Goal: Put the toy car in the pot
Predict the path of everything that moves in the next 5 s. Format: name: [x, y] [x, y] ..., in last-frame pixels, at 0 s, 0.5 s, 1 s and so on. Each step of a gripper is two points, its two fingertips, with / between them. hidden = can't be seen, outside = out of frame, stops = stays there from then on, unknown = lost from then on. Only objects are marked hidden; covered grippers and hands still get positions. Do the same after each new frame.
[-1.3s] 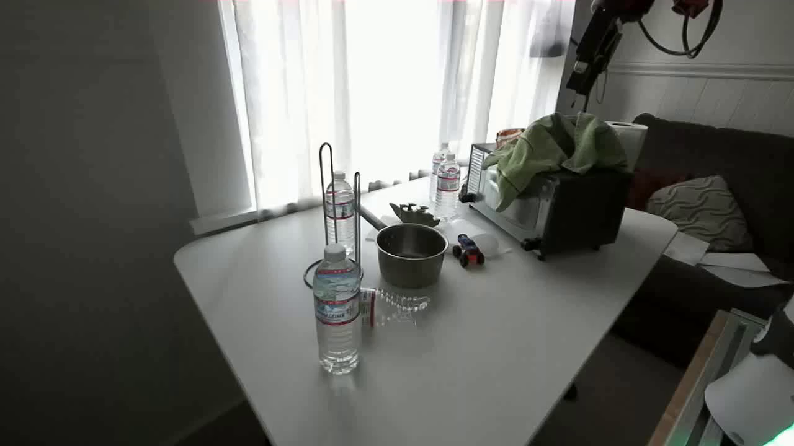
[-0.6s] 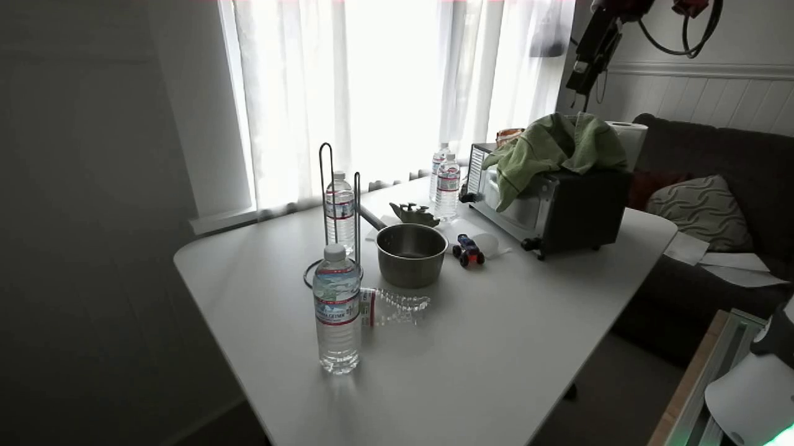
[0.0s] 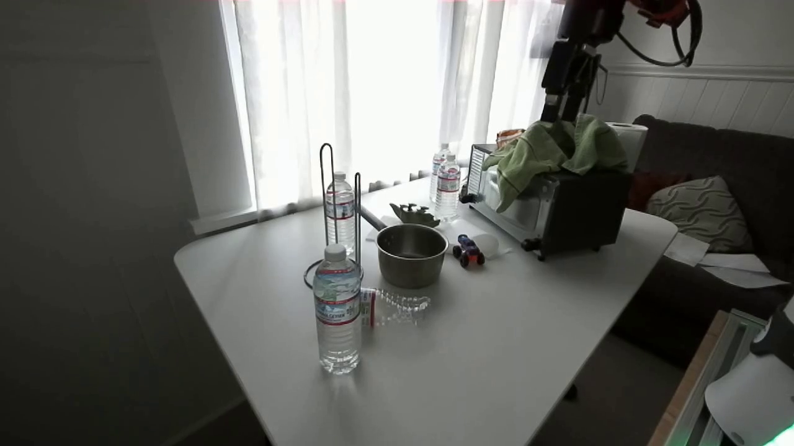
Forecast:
blue and red toy car: [468, 250] [468, 250] [468, 250] [468, 250] [468, 250] [468, 250] [468, 250] [468, 250] [468, 250] [469, 250] [466, 233]
gripper: [568, 120]/[549, 122] [565, 160]/[532, 168] [558, 191]/[520, 199] [544, 218]/[506, 226] [538, 223]/[500, 230] [525, 227]/[485, 231] [512, 235]/[475, 237] [498, 242]/[461, 243] [488, 246]/[459, 246] [478, 247]/[466, 247] [473, 236]/[462, 236]

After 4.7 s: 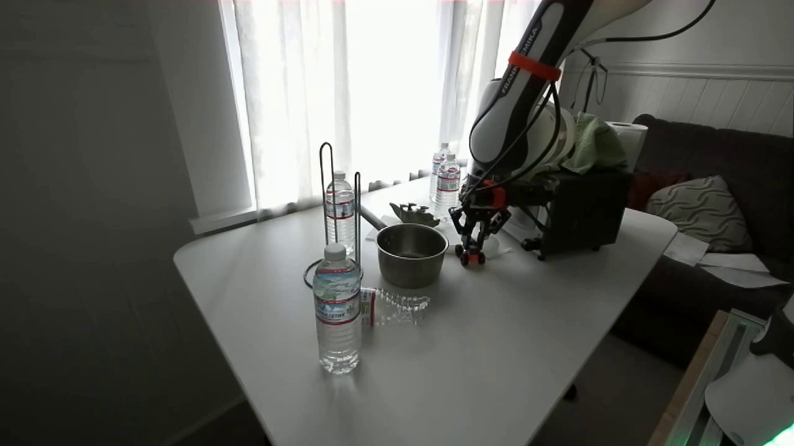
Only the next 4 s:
blue and red toy car: [470, 250] [463, 225] [450, 209] [428, 213] [420, 227] [422, 241] [412, 249] stops
gripper: [477, 247]/[466, 247] [470, 223]/[459, 223] [461, 200]/[450, 200] [434, 205]/[422, 204] [430, 220]/[418, 220] [433, 236]/[421, 236] [441, 236]/[417, 239] [447, 213]/[410, 215] [463, 175]/[427, 177]

